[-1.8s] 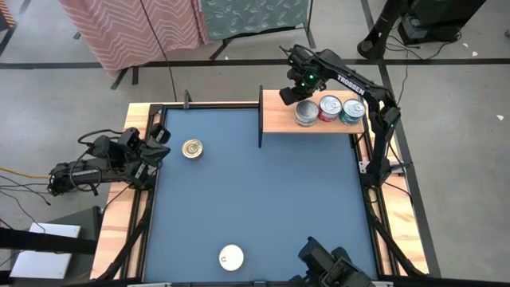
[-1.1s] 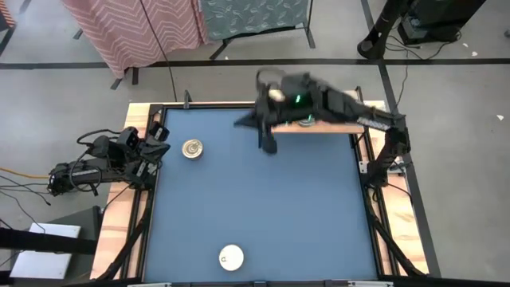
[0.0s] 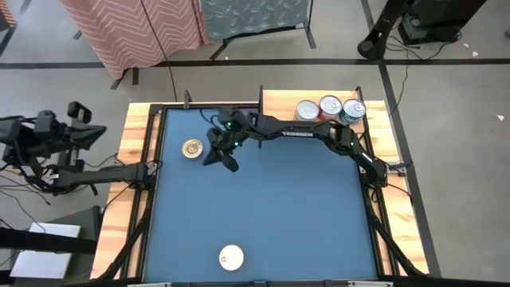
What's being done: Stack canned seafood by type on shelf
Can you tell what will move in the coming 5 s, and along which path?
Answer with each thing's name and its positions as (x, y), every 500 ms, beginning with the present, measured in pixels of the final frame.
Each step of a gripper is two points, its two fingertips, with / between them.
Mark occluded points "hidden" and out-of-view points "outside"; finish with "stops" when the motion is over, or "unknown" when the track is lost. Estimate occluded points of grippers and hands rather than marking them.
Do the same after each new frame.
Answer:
robot's left gripper: (108, 128)/(108, 128) (132, 131)/(132, 132) (176, 156)/(176, 156) (184, 155)/(185, 156) (196, 161)/(196, 161) (201, 152)/(201, 152) (203, 153)/(203, 153) (205, 151)/(205, 151) (199, 148)/(199, 148) (200, 152)/(200, 152) (207, 153)/(207, 153)
robot's right gripper: (203, 164)/(203, 164) (209, 171)/(209, 171) (240, 105)/(239, 105) (257, 114)/(257, 114) (257, 123)/(257, 123) (263, 135)/(263, 134) (290, 113)/(290, 113) (309, 104)/(309, 104) (300, 108)/(300, 108) stops

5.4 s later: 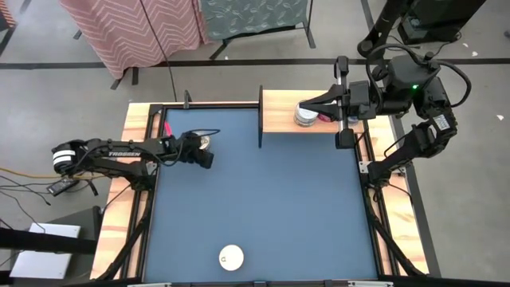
robot's left gripper: (207, 155)/(207, 155) (219, 149)/(219, 149) (201, 158)/(201, 158) (201, 167)/(201, 167) (213, 135)/(213, 135) (203, 144)/(204, 145) (207, 148)/(207, 148) (214, 147)/(214, 147) (210, 152)/(210, 152) (216, 145)/(216, 145) (206, 148)/(206, 148)
robot's right gripper: (300, 107)/(300, 106) (300, 107)/(300, 106) (300, 110)/(300, 110) (302, 117)/(302, 117) (302, 121)/(302, 120) (302, 121)/(302, 121) (302, 121)/(302, 120) (304, 113)/(304, 112) (305, 118)/(305, 117) stops

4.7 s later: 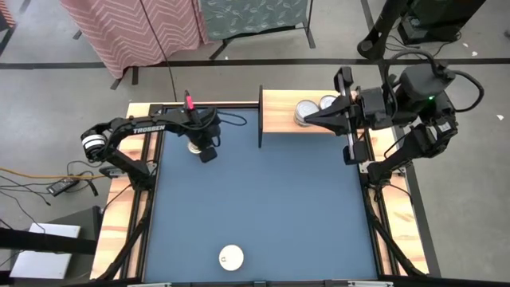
small gold-lidded can: (198, 146) (198, 146) hidden hidden hidden hidden (218, 147) stops
robot's left gripper: (210, 145)/(210, 145) (207, 151)/(207, 151) (211, 154)/(211, 154) (216, 154)/(216, 154) (215, 159)/(215, 159) (227, 162)/(227, 163) (247, 162)/(248, 166) (245, 139)/(241, 151) (218, 130)/(213, 141) (215, 136)/(211, 148) (219, 133)/(216, 149)
robot's right gripper: (305, 120)/(305, 120) (305, 118)/(305, 118) (305, 118)/(305, 118) (306, 123)/(306, 123) (306, 123)/(306, 122) (307, 124)/(306, 123) (306, 127)/(306, 127) (303, 135)/(303, 134) (301, 123)/(301, 122) (301, 128)/(301, 127) (302, 128)/(302, 128)

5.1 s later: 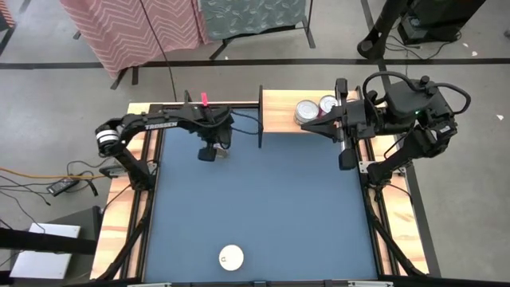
small gold-lidded can: (218, 147) (220, 147) (220, 147) (220, 146) (228, 132) (240, 108) (253, 85) (254, 87) (248, 107) (242, 126) (256, 122)
robot's left gripper: (219, 135)/(216, 151) (222, 137)/(219, 152) (221, 138)/(218, 152) (220, 141)/(218, 151) (219, 140)/(217, 147) (239, 110)/(240, 119) (256, 78)/(262, 82) (256, 79)/(265, 79) (239, 99)/(247, 98) (239, 120)/(242, 117) (255, 120)/(257, 116)
robot's right gripper: (302, 128)/(302, 128) (302, 127)/(302, 127) (302, 127)/(302, 127) (303, 127)/(303, 126) (303, 127)/(303, 126) (303, 127)/(303, 127) (304, 112)/(304, 112) (351, 69)/(352, 68) (374, 65)/(374, 64) stops

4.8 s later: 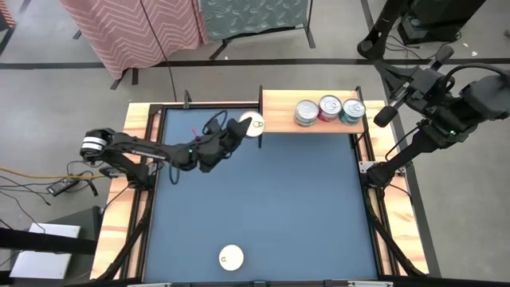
small gold-lidded can: (251, 125) (265, 118) (267, 117) (276, 117) (277, 117) (276, 117) (276, 118) (277, 118) (278, 119) (281, 121) (283, 123)
robot's left gripper: (249, 121)/(251, 117) (262, 114)/(264, 110) (263, 113)/(269, 109) (270, 112)/(275, 108) (274, 114)/(280, 110) (272, 112)/(278, 108) (272, 111)/(279, 108) (272, 110)/(281, 106) (271, 110)/(279, 106) (271, 107)/(282, 103) (274, 97)/(284, 93)
robot's right gripper: (375, 66)/(375, 66) (372, 68)/(372, 68) (370, 73)/(371, 72) (370, 75)/(371, 75) stops

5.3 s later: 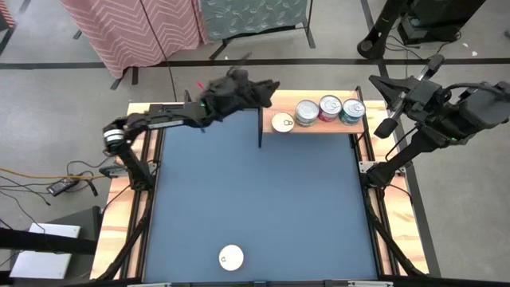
robot's left gripper: (272, 80)/(279, 82) (234, 95)/(235, 96) (217, 123)/(217, 123) (214, 130)/(214, 130) stops
robot's right gripper: (369, 79)/(369, 78) (334, 154)/(334, 154) (283, 189)/(283, 189) (262, 217)/(262, 217) (229, 251)/(229, 251) (244, 272)/(244, 272) (256, 272)/(256, 272) (253, 268)/(253, 268) (240, 253)/(240, 252) stops

